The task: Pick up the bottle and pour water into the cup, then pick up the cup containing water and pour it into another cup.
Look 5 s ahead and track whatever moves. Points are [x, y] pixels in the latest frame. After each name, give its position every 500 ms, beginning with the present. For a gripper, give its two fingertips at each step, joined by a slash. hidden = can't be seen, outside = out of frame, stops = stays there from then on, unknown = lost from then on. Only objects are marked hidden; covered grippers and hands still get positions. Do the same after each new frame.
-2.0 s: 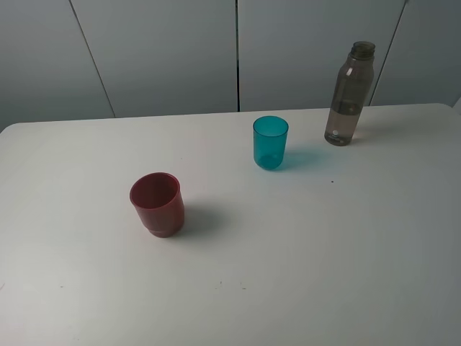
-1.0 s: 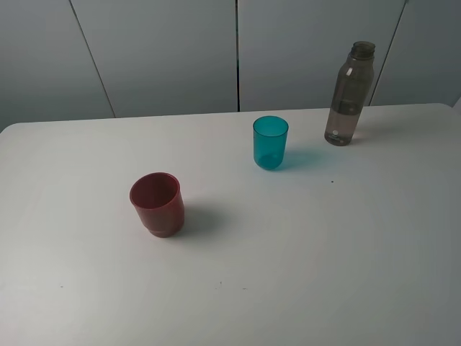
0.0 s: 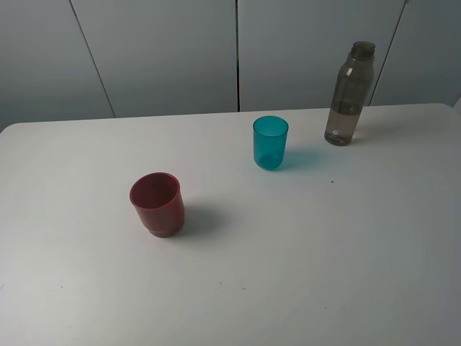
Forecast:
black robot gripper: outside outside outside [397, 98]/[410, 89] [341, 128]/[367, 117] [330, 132]/[362, 123] [321, 123]/[358, 116] [319, 120]/[357, 113] [317, 117]/[356, 110] [315, 114]/[356, 107] [315, 113]/[356, 106]

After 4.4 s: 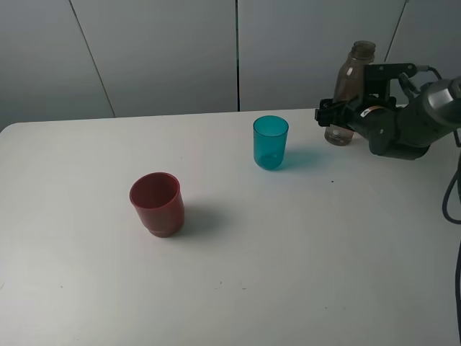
smoky transparent bottle: [350, 94] [350, 94] [350, 94] [350, 94] [350, 94] [339, 84] [335, 84] [332, 88] [331, 91] stops
black robot gripper: [316, 115]/[356, 107] [315, 113]/[356, 106] [314, 111]/[355, 104] [314, 110]/[355, 103] [314, 110]/[353, 104] [315, 97]/[350, 93] [317, 98]/[347, 85] [320, 104]/[346, 79] [323, 110]/[344, 75] [330, 110]/[341, 71] [333, 110]/[337, 70]

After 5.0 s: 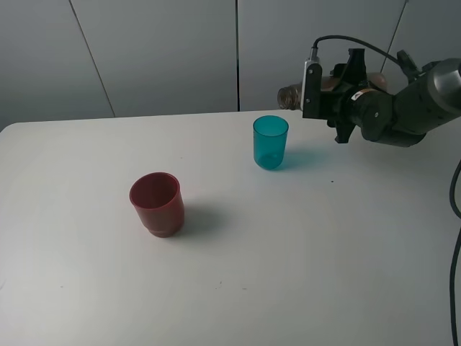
smoky transparent bottle: [334, 91] [334, 89] [333, 87] [332, 85] [331, 84] [331, 82] [330, 82] [328, 77] [327, 69] [324, 66] [321, 66]
black robot gripper: [333, 110]/[337, 70] [334, 108]/[333, 69] [335, 106]/[330, 68] [336, 105]/[326, 66] [338, 103]/[324, 66] [338, 102]/[323, 65] [337, 102]/[321, 64] [336, 97]/[319, 60] [334, 88]/[316, 51] [333, 85]/[313, 49] [331, 84]/[309, 49]

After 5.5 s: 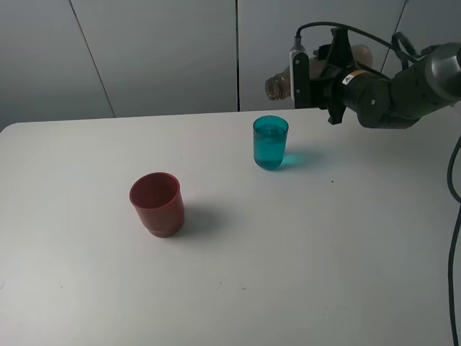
smoky transparent bottle: [321, 73] [334, 78] [346, 84] [357, 90] [354, 97] [356, 98] stops
black robot gripper: [323, 92]/[318, 53] [327, 94]/[336, 69] [330, 97]/[354, 85] [333, 100]/[368, 100] [331, 105]/[367, 105] [324, 111]/[368, 108] [329, 128]/[367, 121] [312, 160]/[349, 150] [288, 172]/[325, 160] [261, 172]/[297, 159] [257, 160]/[294, 151]

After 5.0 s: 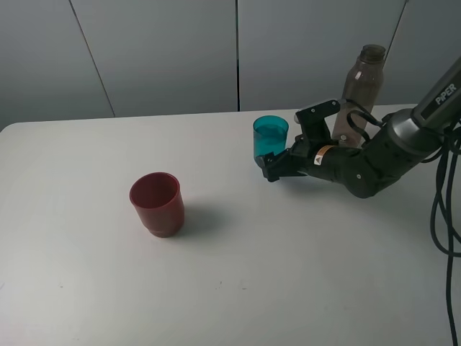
teal transparent cup: [270, 143] [272, 141] [272, 141] [272, 141] [272, 141] [272, 141] [272, 141] [272, 141] [272, 140] [272, 139] [261, 136]
black robot gripper: [257, 159]/[294, 150] [254, 150]/[293, 140] [251, 150]/[291, 138] [249, 151]/[291, 137] [249, 151]/[291, 136] [250, 145]/[292, 132] [248, 143]/[291, 131] [246, 136]/[290, 125] [247, 136]/[290, 126] [248, 137]/[290, 128] [236, 136]/[278, 124]

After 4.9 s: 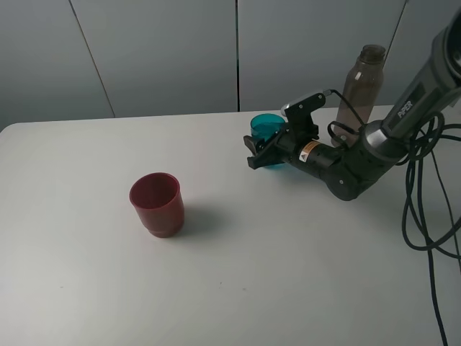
teal transparent cup: [269, 141] [236, 121] [201, 125] [180, 128] [177, 131] [170, 136] [166, 139] [164, 133] [162, 124] [159, 115] [155, 106]
black robot gripper: [244, 139]/[286, 128] [210, 125]/[252, 110] [176, 133]/[213, 112] [156, 144]/[187, 115] [156, 150]/[180, 115] [155, 158]/[166, 118] [157, 161]/[153, 119] [159, 153]/[146, 112] [160, 141]/[143, 102] [160, 129]/[138, 93] [156, 122]/[132, 87]

